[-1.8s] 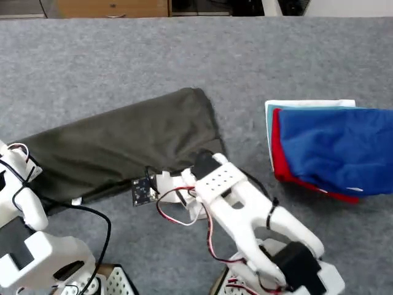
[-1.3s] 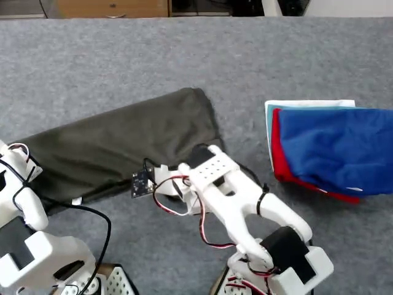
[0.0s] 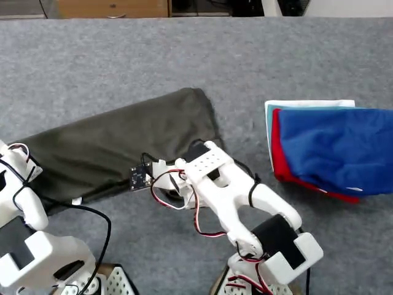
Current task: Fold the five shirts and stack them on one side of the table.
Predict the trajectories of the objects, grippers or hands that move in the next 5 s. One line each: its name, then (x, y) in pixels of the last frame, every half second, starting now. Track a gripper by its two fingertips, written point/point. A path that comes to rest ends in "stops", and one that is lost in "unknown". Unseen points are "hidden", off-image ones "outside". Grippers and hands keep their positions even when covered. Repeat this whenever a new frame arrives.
right gripper: (172, 197)/(187, 183) (173, 195)/(184, 184) (174, 187)/(180, 180) (170, 157)/(175, 151) (161, 138)/(167, 131) (173, 146)/(181, 134) (169, 156)/(177, 144) (155, 155)/(163, 144) (150, 152)/(158, 142) stops

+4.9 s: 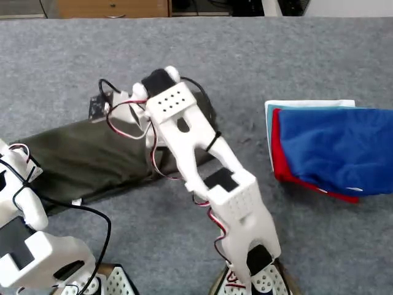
dark olive green shirt: (118, 147) (118, 147) (118, 147) (118, 147) (118, 147) (118, 147) (118, 147) (118, 147) (108, 149) (98, 151) (106, 149)
left gripper: (41, 168)/(31, 177) (41, 168)/(31, 177) (41, 168)/(31, 177) (27, 163)/(16, 175) (18, 168)/(7, 183) (23, 170)/(14, 182) (28, 172)/(20, 181) (33, 175)/(27, 179) (14, 171)/(10, 176) (2, 170)/(0, 175) (63, 128)/(56, 130)
right gripper: (154, 151)/(161, 141) (147, 160)/(155, 150) (141, 146)/(149, 136) (176, 128)/(183, 119) (183, 139)/(190, 130) (181, 139)/(188, 130) (178, 139)/(185, 130) (176, 139)/(183, 130) (183, 134)/(190, 126) (187, 130)/(194, 121) (207, 110)/(215, 103)

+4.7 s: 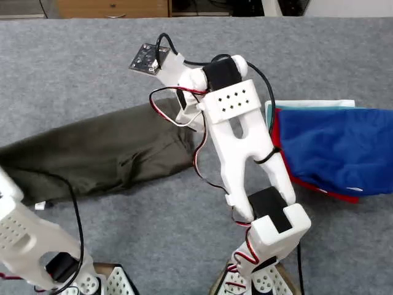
dark olive green shirt: (93, 151) (114, 148) (128, 146) (136, 145) (139, 144) (139, 144) (139, 144) (139, 144) (139, 144) (140, 144) (143, 140)
left gripper: outside (63, 128)/(56, 130) (113, 129)/(106, 129) (150, 131)/(143, 130) (170, 132)/(164, 130) (169, 117)/(157, 115) (125, 97)/(106, 97) (47, 118)/(29, 124) (52, 143)/(35, 151) (59, 150)/(43, 158) (60, 149)/(44, 157)
right gripper: (187, 128)/(194, 119) (220, 98)/(228, 92) (230, 78)/(240, 74) (235, 70)/(245, 66) (235, 72)/(245, 69) (235, 74)/(245, 70) (232, 78)/(242, 74) (188, 104)/(197, 98) (156, 123)/(164, 117) (158, 115)/(165, 109) (160, 109)/(166, 104)

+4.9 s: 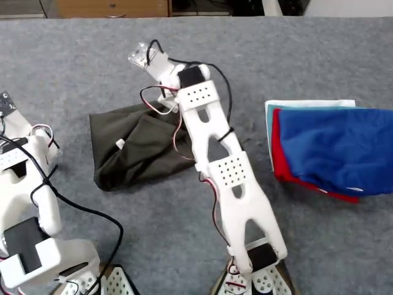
right gripper: (165, 106)/(171, 101) (141, 123)/(147, 117) (126, 138)/(131, 132) (142, 143)/(148, 136) (144, 137)/(150, 130) (132, 128)/(138, 121) (126, 132)/(131, 124) (129, 143)/(134, 136) (138, 142)/(143, 135) (138, 138)/(143, 131) (132, 137)/(138, 130)

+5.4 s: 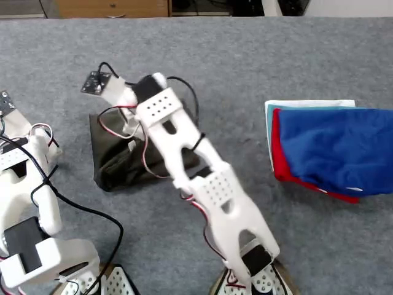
right gripper: (128, 136)/(134, 129) (141, 137)/(148, 130) (155, 138)/(161, 131) (162, 137)/(168, 130) (159, 132)/(165, 125) (157, 135)/(163, 127) (155, 142)/(162, 135) (159, 151)/(165, 144) (168, 163)/(174, 156) (173, 127)/(181, 119) (174, 116)/(183, 109)

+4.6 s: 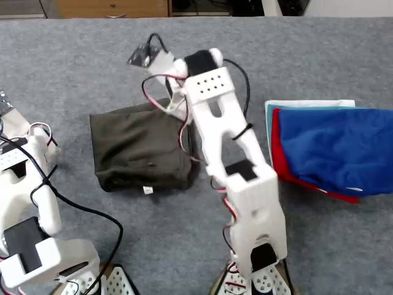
dark olive green shirt: (144, 146) (144, 146) (144, 146) (144, 146) (144, 146) (144, 146) (144, 146) (144, 145) (145, 143) (147, 138) (149, 135)
right gripper: (174, 119)/(182, 112) (173, 115)/(183, 108) (172, 110)/(185, 104) (169, 110)/(184, 103) (165, 110)/(182, 103) (164, 109)/(182, 103) (165, 116)/(177, 109) (164, 114)/(172, 109) (161, 107)/(167, 103) (160, 97)/(166, 93) (163, 92)/(169, 88)

